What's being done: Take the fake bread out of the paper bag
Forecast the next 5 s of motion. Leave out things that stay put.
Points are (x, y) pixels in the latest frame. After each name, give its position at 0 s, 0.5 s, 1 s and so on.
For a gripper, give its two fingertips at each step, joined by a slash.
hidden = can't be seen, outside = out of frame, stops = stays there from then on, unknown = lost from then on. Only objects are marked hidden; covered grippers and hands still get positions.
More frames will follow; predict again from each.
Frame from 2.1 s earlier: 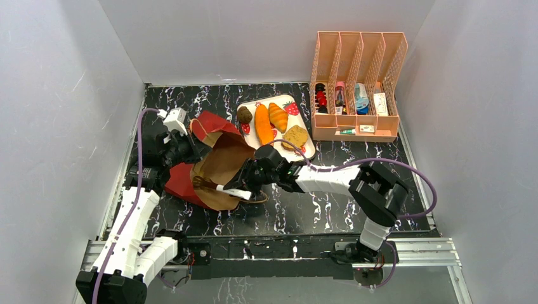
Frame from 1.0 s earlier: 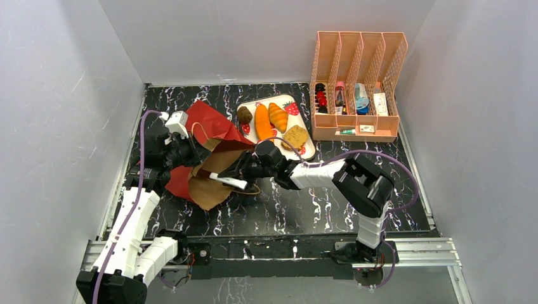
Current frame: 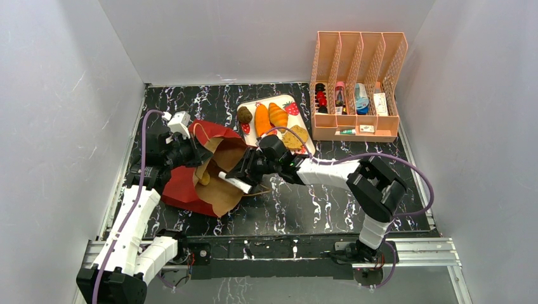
red paper bag: (204, 170) (204, 170) (203, 167) (199, 167) (196, 166) stops
tongs with white handle: (226, 176) (229, 183) (221, 189) (235, 175) (252, 160) (271, 144) (293, 124) (302, 119) (301, 122) stops
small golden bread roll: (203, 175) (201, 178) hidden hidden (234, 138) (248, 125) (283, 104) (294, 96) (293, 101) (293, 107) (293, 107)
robot's left gripper: (213, 154)/(213, 154) (213, 153)/(213, 153) (213, 153)/(213, 153) (206, 150)/(206, 150) (198, 150)/(198, 150) stops
robot's right gripper: (227, 178)/(231, 182) (230, 184)/(235, 187) (221, 190)/(226, 192) (222, 186)/(226, 188) (239, 164)/(243, 166) (259, 157)/(264, 158) (283, 140)/(287, 141) (299, 122)/(304, 123) (300, 121)/(305, 121) (298, 123)/(304, 123) (299, 128)/(304, 128)

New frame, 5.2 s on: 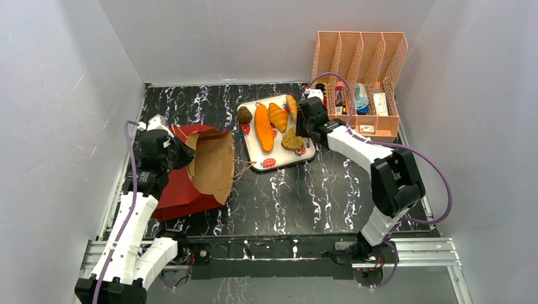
tongs with white handle: (300, 127) (300, 128) (298, 129) (297, 130) (295, 130) (291, 131) (288, 132) (288, 132) (288, 132) (271, 147) (248, 171)
robot's left gripper: (194, 151)/(194, 151) (194, 151)/(194, 151) (194, 151)/(194, 151) (194, 151)/(194, 151) (194, 151)/(194, 151) (192, 151)/(192, 151) (193, 152)/(193, 152) (192, 153)/(192, 153) (193, 154)/(193, 154) (194, 155)/(194, 155) (205, 154)/(205, 154)
robot's right gripper: (298, 129)/(304, 129) (298, 132)/(304, 132) (297, 133)/(303, 133) (296, 135)/(303, 135) (295, 136)/(301, 136) (293, 137)/(300, 137) (290, 134)/(297, 134) (289, 132)/(295, 132) (286, 135)/(292, 135) (269, 156)/(274, 155) (253, 189)/(257, 187)

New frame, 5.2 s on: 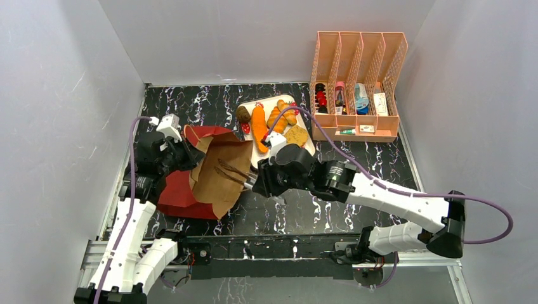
red paper bag: (205, 173) (205, 175) (205, 177) (205, 179) (205, 181) (205, 182) (204, 182) (201, 184) (198, 187) (203, 183) (204, 184)
tongs with white handle: (240, 179) (237, 189) (234, 200) (231, 202) (228, 202) (226, 202) (225, 201) (222, 201) (220, 204) (226, 203) (231, 201)
robot's left gripper: (204, 154)/(204, 154) (210, 155)/(210, 155) (215, 158)/(215, 158) (216, 164)/(216, 164) (216, 166)/(216, 166) (217, 167)/(217, 167) (217, 167)/(217, 167) stops
robot's right gripper: (254, 188)/(258, 185) (246, 202)/(249, 200) (244, 207)/(248, 203) (228, 205)/(232, 201) (226, 204)/(231, 200) (231, 201)/(236, 197) (228, 201)/(234, 197) (222, 206)/(226, 202) (220, 206)/(221, 206) (232, 200)/(233, 199) (237, 202)/(240, 200)

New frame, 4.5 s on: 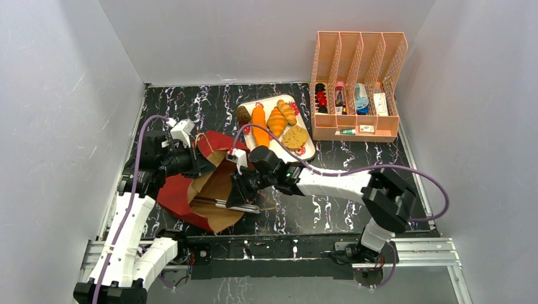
red paper bag: (203, 183) (204, 184) (203, 184) (199, 188) (197, 190) (200, 186) (203, 176) (203, 164) (203, 161) stops
tongs with white handle: (226, 203) (231, 202) (228, 202) (226, 206) (228, 207) (234, 202) (229, 196) (228, 184) (225, 178) (223, 173) (219, 167)
robot's left gripper: (216, 168)/(216, 168) (214, 169)/(214, 169) (214, 169)/(214, 169) (215, 170)/(215, 170) (215, 170)/(215, 170) (215, 170)/(215, 170) (215, 159)/(215, 159) (218, 150)/(218, 150) stops
robot's right gripper: (227, 205)/(227, 204) (238, 199)/(239, 199) (232, 202)/(235, 199) (224, 201)/(228, 199) (221, 203)/(221, 203) (226, 197)/(230, 193) (240, 194)/(246, 189) (241, 191)/(247, 185) (235, 178)/(243, 171) (231, 178)/(240, 169) (227, 174)/(235, 165)

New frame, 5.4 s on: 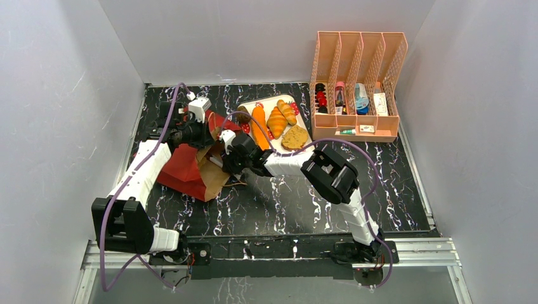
red paper bag: (199, 159) (199, 157) (204, 154) (210, 149) (211, 152) (210, 155) (206, 155) (203, 155) (205, 158) stops
tongs with white handle: (217, 163) (223, 164) (233, 164) (245, 163) (245, 164) (237, 163) (225, 155) (216, 147) (228, 153) (240, 172) (245, 187)
robot's left gripper: (215, 143)/(215, 143) (215, 144)/(215, 144) (215, 142)/(215, 142) (215, 143)/(215, 143) (218, 147)/(218, 147) (220, 148)/(220, 148) (220, 150)/(220, 150) stops
robot's right gripper: (223, 169)/(225, 167) (226, 170)/(228, 169) (238, 157)/(240, 156) (250, 169)/(252, 169) (255, 177)/(256, 177) (243, 171)/(245, 172) (227, 166)/(229, 167) (219, 155)/(221, 156) (234, 163)/(236, 164) (251, 187)/(252, 188) (256, 197)/(259, 199)

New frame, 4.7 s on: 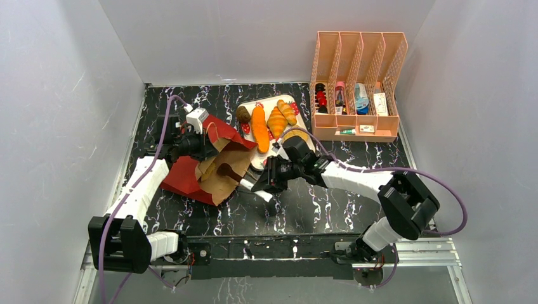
tongs with white handle: (245, 183) (245, 189) (242, 187) (237, 184) (232, 180) (224, 177) (228, 170) (233, 174) (236, 178) (232, 175) (230, 175)
yellow bread piece: (205, 169) (205, 169) (205, 169) hidden hidden hidden (202, 158) (204, 159) (205, 160) (203, 158) hidden
robot's left gripper: (219, 153)/(219, 153) (219, 153)/(219, 153) (220, 153)/(220, 153) (220, 152)/(220, 152) (220, 152)/(220, 152) (222, 154)/(222, 154) (220, 152)/(220, 152) (209, 140)/(209, 140) (207, 138)/(207, 138) (211, 138)/(211, 138) (212, 142)/(212, 142)
robot's right gripper: (253, 191)/(255, 192) (256, 197)/(258, 199) (251, 195)/(254, 198) (246, 190)/(249, 193) (238, 188)/(241, 192) (229, 184)/(232, 187) (229, 181)/(231, 183) (240, 178)/(242, 180) (246, 181)/(249, 183) (244, 187)/(247, 189) (241, 183)/(244, 185)

